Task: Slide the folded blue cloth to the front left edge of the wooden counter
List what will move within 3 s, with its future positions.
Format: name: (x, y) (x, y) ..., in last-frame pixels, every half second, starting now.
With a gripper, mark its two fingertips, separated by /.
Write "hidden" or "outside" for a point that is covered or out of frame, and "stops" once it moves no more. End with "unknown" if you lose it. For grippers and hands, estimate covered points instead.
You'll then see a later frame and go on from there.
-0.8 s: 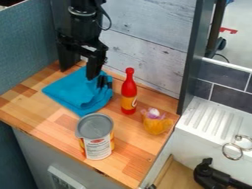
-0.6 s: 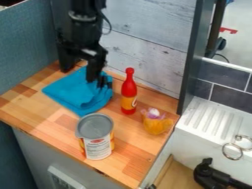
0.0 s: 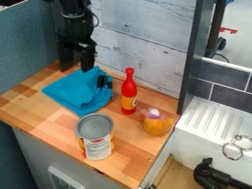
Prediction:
folded blue cloth: (80, 91) (79, 91) (77, 93) (75, 94) (57, 103) (46, 109) (44, 109)
black robot gripper: (66, 64)/(85, 72) (69, 78)/(85, 85) (69, 86)/(85, 93) (69, 94)/(85, 100) (50, 105)/(68, 110) (38, 110)/(58, 115) (39, 86)/(60, 93)

